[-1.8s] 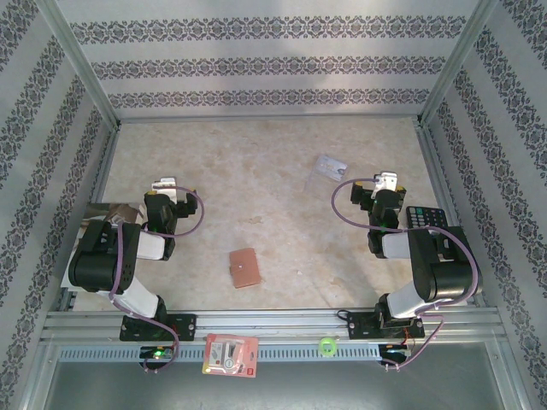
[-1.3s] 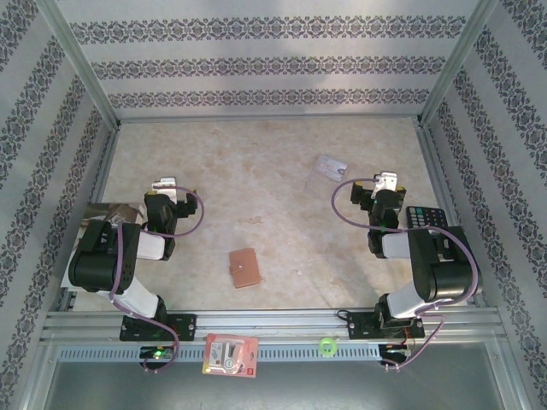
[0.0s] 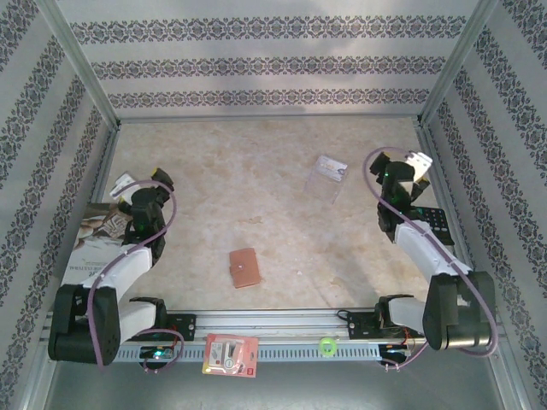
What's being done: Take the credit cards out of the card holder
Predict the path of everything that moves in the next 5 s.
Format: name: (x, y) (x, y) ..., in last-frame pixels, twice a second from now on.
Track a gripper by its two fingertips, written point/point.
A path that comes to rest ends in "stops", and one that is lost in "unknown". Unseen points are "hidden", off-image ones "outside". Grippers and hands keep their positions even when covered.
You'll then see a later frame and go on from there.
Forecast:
clear acrylic card stand: (327, 178) (327, 178) (326, 178) (325, 178) (316, 183) (293, 192) (281, 195) stops
robot's left gripper: (122, 192)/(143, 169) (144, 198)/(154, 176) (181, 190)/(191, 178) (189, 197)/(200, 188) (191, 200)/(202, 190) (193, 204)/(205, 195) (193, 206)/(205, 196) (201, 218)/(214, 211) (212, 257)/(223, 254) (215, 263)/(224, 260) (216, 260)/(227, 257)
robot's right gripper: (389, 154)/(416, 172) (356, 174)/(373, 187) (336, 176)/(346, 182) (335, 177)/(342, 181) (328, 180)/(332, 181) (305, 188)/(310, 189) (286, 190)/(294, 191) (287, 187)/(302, 188) (261, 246)/(275, 240) (246, 271)/(259, 264) (251, 271)/(254, 269)

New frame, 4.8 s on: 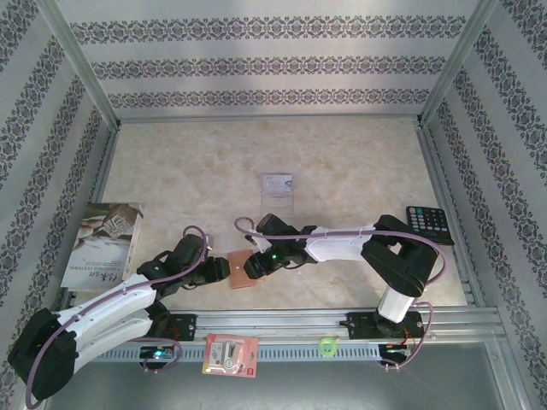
brown leather card holder: (242, 269) (240, 273) (241, 275) (242, 278) (252, 266) (263, 255) (267, 250) (268, 252) (271, 256) stops
robot's left gripper: (216, 262)/(226, 259) (215, 254)/(227, 251) (168, 213)/(190, 203) (147, 202)/(170, 190) (159, 208)/(181, 197) (210, 227)/(228, 223) (241, 220)/(251, 219) (246, 230)/(251, 230) (250, 253)/(257, 254) (247, 249)/(258, 250) (255, 250)/(261, 251)
robot's right gripper: (244, 272)/(254, 268) (261, 270)/(272, 263) (222, 296)/(229, 285) (210, 304)/(217, 293) (241, 287)/(250, 276) (278, 265)/(289, 259) (282, 258)/(290, 256) (283, 264)/(288, 263) (283, 251)/(292, 250) (276, 250)/(288, 250) (275, 249)/(285, 251)

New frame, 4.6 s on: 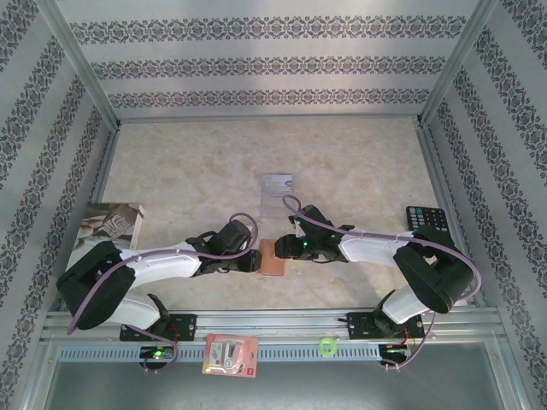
brown leather card holder: (272, 257) (274, 256) (271, 243) (267, 232) (264, 225) (264, 222) (263, 222) (262, 222) (261, 223) (261, 224) (267, 231)
robot's left gripper: (248, 250)/(258, 251) (256, 250)/(262, 251) (245, 239)/(262, 240) (246, 225)/(260, 226) (260, 222)/(266, 223) (261, 223)/(261, 223) (255, 224)/(257, 224) (255, 225)/(257, 225) (255, 225)/(257, 225) (254, 225)/(256, 225) (258, 230)/(260, 230)
robot's right gripper: (275, 250)/(286, 251) (276, 249)/(283, 250) (275, 241)/(276, 241) (274, 220)/(274, 220) (272, 213)/(273, 213) (273, 211)/(276, 212) (267, 213)/(280, 213) (260, 221)/(275, 220) (259, 221)/(266, 220) (263, 220)/(263, 220) (286, 226)/(287, 226)

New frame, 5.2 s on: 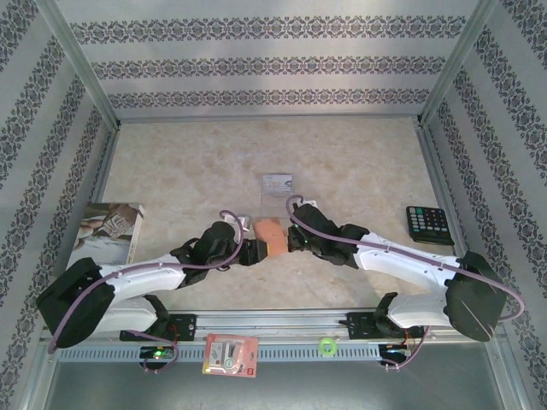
brown leather card holder: (272, 237) (283, 248) (262, 242) (264, 243) (273, 245) (273, 246) (275, 246) (279, 247) stops
robot's left gripper: (257, 237)/(266, 237) (251, 246)/(267, 244) (233, 229)/(251, 228) (235, 239)/(252, 238) (242, 243)/(257, 242) (244, 240)/(259, 239) (243, 238)/(258, 237) (242, 237)/(253, 236) (243, 237)/(254, 237) (243, 237)/(254, 237) (238, 235)/(249, 235)
robot's right gripper: (290, 231)/(290, 230) (293, 249)/(293, 249) (263, 234)/(263, 234) (309, 244)/(309, 244) (305, 238)/(319, 238) (276, 236)/(282, 234) (289, 245)/(292, 245) (295, 248)/(299, 248) (282, 246)/(295, 243) (261, 253)/(282, 244) (258, 255)/(280, 245)

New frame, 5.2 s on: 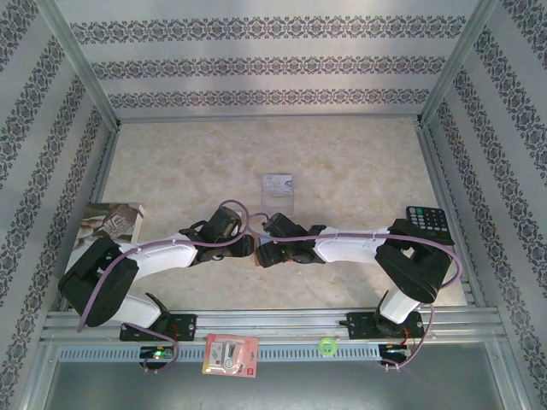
robot's left gripper: (237, 236)/(248, 236) (240, 237)/(251, 237) (243, 237)/(256, 237) (244, 238)/(258, 238) (246, 239)/(261, 240) (246, 239)/(260, 239) (250, 238)/(262, 238) (258, 236)/(265, 236) stops
robot's right gripper: (259, 254)/(280, 245) (261, 251)/(277, 245) (264, 250)/(279, 245) (267, 251)/(285, 246) (269, 247)/(288, 243) (270, 250)/(287, 246) (274, 248)/(277, 247) (277, 247)/(289, 246) (309, 244)/(325, 246) (277, 233)/(284, 232) (295, 251)/(296, 251)

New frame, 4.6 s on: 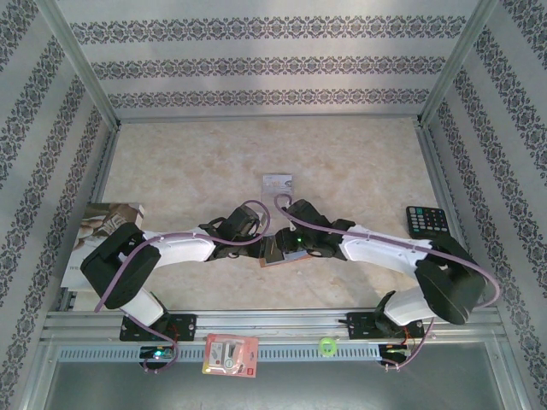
robot's left gripper: (257, 237)/(268, 238) (258, 235)/(267, 236) (261, 235)/(267, 236) (262, 236)/(265, 237) (262, 237)/(265, 237) (259, 238)/(265, 239) (256, 240)/(263, 240) (268, 229)/(276, 230) (275, 231)/(281, 232) stops
robot's right gripper: (276, 238)/(282, 237) (292, 254)/(294, 253) (285, 244)/(293, 244) (281, 247)/(285, 247) (279, 247)/(284, 248) (279, 247)/(284, 248) (288, 246)/(298, 246) (297, 238)/(304, 239) (291, 246)/(297, 247) stops

